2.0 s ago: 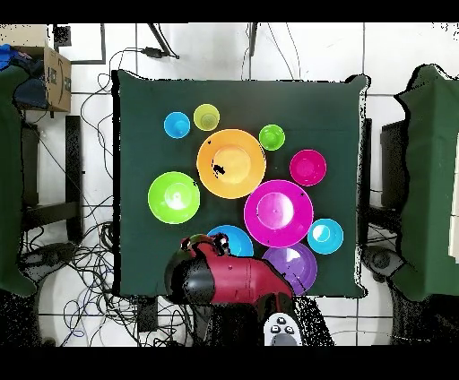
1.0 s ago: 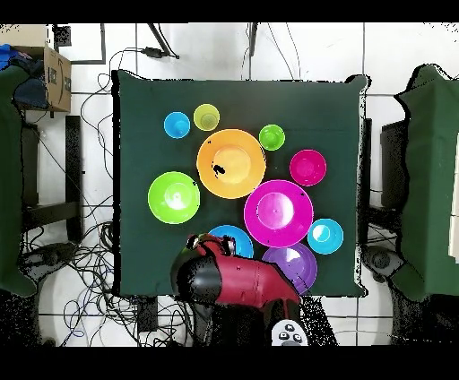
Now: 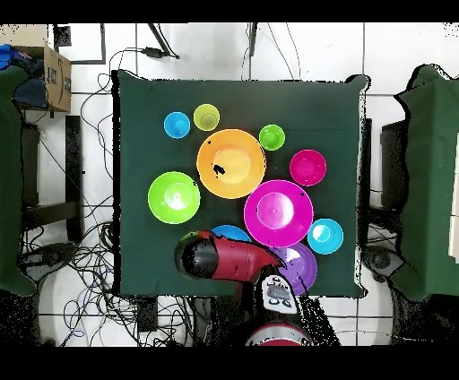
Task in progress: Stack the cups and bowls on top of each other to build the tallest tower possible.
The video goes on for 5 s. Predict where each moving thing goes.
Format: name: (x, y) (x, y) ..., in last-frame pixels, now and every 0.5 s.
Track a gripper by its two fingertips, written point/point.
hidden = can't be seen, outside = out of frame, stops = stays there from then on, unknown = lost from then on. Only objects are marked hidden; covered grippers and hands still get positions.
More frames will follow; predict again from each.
lime green bowl: (174, 197) (174, 197) (174, 199) (176, 202) (180, 202) (184, 199) (183, 201) (182, 210) stops
gripper: (206, 238)/(219, 240) (199, 220)/(212, 222) (191, 197)/(204, 200) (181, 180)/(194, 184) (177, 169)/(190, 174) (178, 166)/(190, 171) (178, 166)/(190, 171) (176, 167)/(188, 172) (172, 169)/(184, 175) (172, 162)/(184, 169) (175, 144)/(186, 152)

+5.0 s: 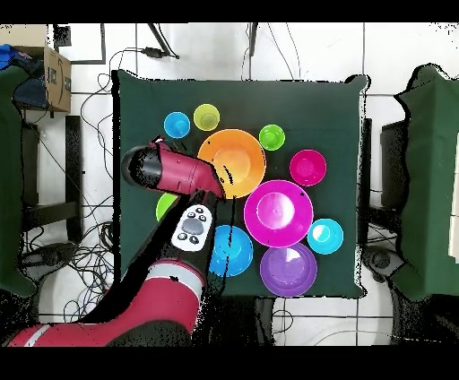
small blue cup: (177, 125) (177, 125) (177, 125) (179, 135) (180, 138) (178, 134) (174, 129) (166, 130) (158, 135) (157, 141) hidden
gripper: (175, 140)/(187, 149) (178, 130)/(189, 139) (181, 135)/(192, 144) (184, 141)/(195, 150) (184, 141)/(194, 150) (187, 135)/(187, 135) (186, 133)/(186, 133) (176, 133)/(176, 133) (168, 143)/(168, 143) (173, 155)/(173, 155) (217, 158)/(217, 158)

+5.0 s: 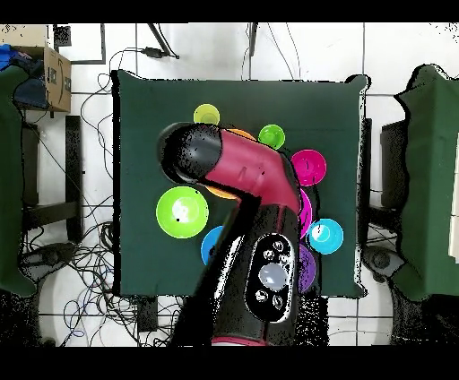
small blue cup: hidden hidden (252, 159) (252, 157) (252, 150) (255, 144) (258, 139) (260, 136) (264, 142) (268, 142) (271, 140)
gripper: (218, 158)/(218, 158) (259, 163)/(259, 163) (271, 166)/(271, 166) (266, 163)/(266, 163) (269, 154)/(269, 154) (275, 146)/(275, 146) (273, 140)/(273, 140) (273, 137)/(273, 137) (275, 145)/(275, 145) (279, 144)/(279, 144) (280, 142)/(280, 142)

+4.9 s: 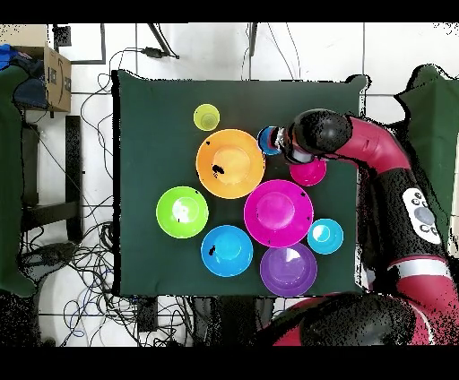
small blue cup: (271, 141) (271, 137) (270, 135) (271, 137) (272, 137) (269, 134) (268, 133) (270, 132) (273, 131) (274, 133) (270, 134)
gripper: (279, 144)/(279, 144) (280, 140)/(280, 140) (277, 138)/(277, 138) (281, 140)/(281, 140) (283, 139)/(283, 139) (277, 135)/(277, 135) (277, 131)/(277, 131) (281, 131)/(281, 131) (282, 130)/(282, 130) (279, 130)/(285, 131) (271, 134)/(284, 136)

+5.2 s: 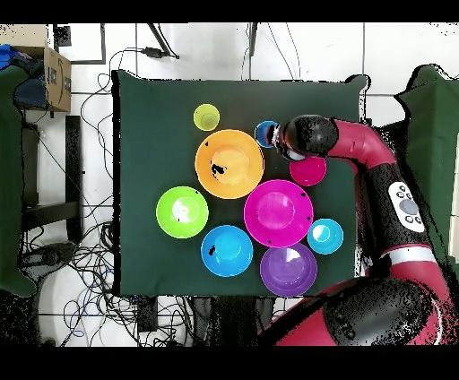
gripper: (270, 136)/(283, 137) (269, 136)/(282, 138) (271, 135)/(283, 136) (277, 129)/(290, 130) (276, 129)/(290, 131) (266, 134)/(281, 135) (244, 139)/(260, 138) (221, 137)/(237, 137) (207, 132)/(223, 134) (211, 136)/(225, 138) (209, 144)/(223, 145)

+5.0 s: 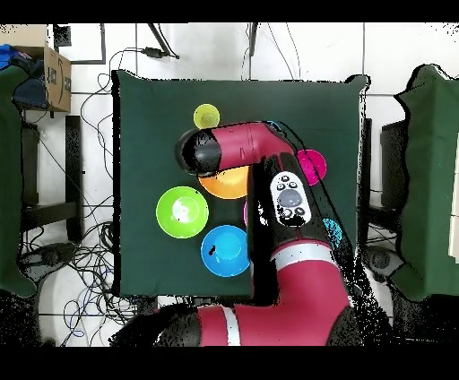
small yellow cup: (207, 117) hidden hidden hidden hidden hidden hidden hidden hidden hidden (205, 90)
gripper: (210, 144)/(225, 146) (195, 126)/(209, 128) (186, 104)/(200, 106) (189, 96)/(203, 100) (198, 97)/(211, 100) (198, 96)/(211, 100) (195, 96)/(208, 100) (202, 97)/(216, 101) (204, 92)/(217, 96) (208, 84)/(221, 88) (215, 93)/(228, 97)

